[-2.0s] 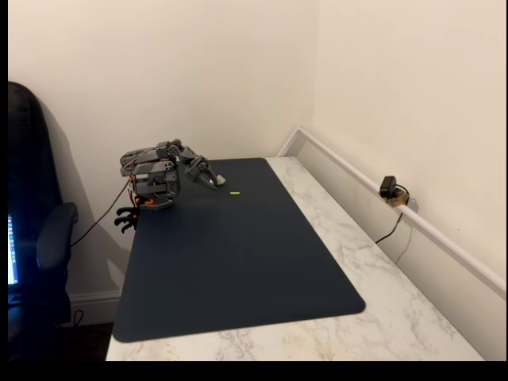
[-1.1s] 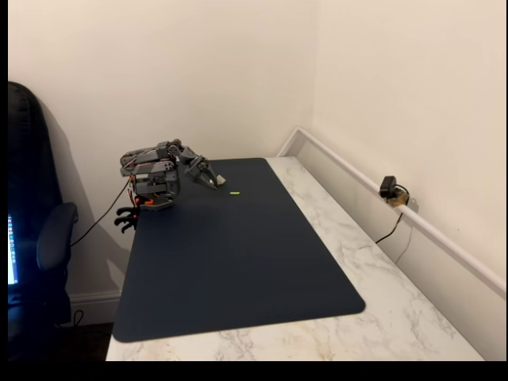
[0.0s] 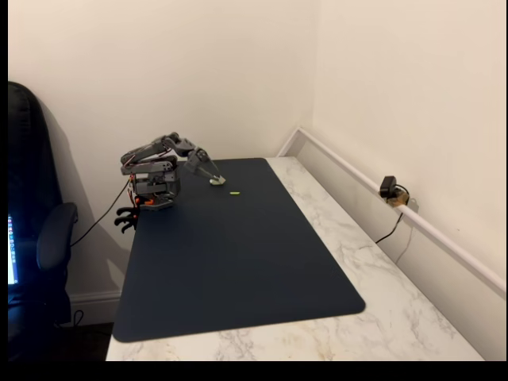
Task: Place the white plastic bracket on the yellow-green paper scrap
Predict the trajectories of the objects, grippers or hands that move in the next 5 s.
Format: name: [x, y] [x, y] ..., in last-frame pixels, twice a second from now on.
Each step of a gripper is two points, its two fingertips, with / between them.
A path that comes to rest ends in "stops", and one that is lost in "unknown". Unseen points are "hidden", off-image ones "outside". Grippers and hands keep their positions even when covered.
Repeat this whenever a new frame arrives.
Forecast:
grey robot gripper: [220, 181]/[221, 179] [222, 167]/[224, 165] [224, 153]/[226, 152] [217, 158]/[219, 156] [210, 164]/[211, 161] [212, 170]/[215, 166] [215, 177]/[218, 171] [218, 183]/[221, 176] [217, 185]/[220, 178] [215, 186]/[219, 179] [210, 185]/[213, 179]

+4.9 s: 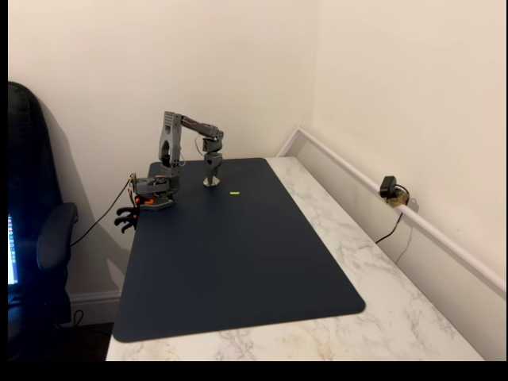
white plastic bracket: [211, 181] hidden hidden hidden hidden hidden hidden [229, 172] [239, 170] [246, 168] [246, 168]
grey robot gripper: [210, 185]/[214, 179] [210, 187]/[211, 183] [201, 181]/[203, 178] [193, 176]/[194, 173] [186, 174]/[188, 171] [187, 175]/[188, 170] [192, 173]/[192, 167] [193, 170]/[195, 163] [196, 170]/[200, 161] [208, 170]/[214, 162] [221, 171]/[230, 161]

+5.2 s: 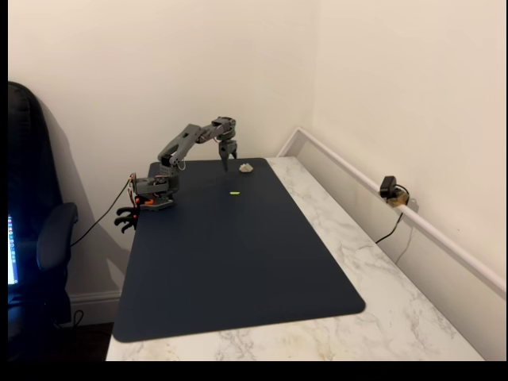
grey robot gripper: [226, 171]/[236, 160] [229, 180]/[240, 168] [231, 182]/[240, 172] [232, 174]/[239, 169] [222, 159]/[227, 156] [218, 155]/[220, 153] [218, 153]/[220, 151] [220, 161]/[222, 159] [217, 176]/[219, 174] [212, 187]/[214, 185] [207, 190]/[209, 188]

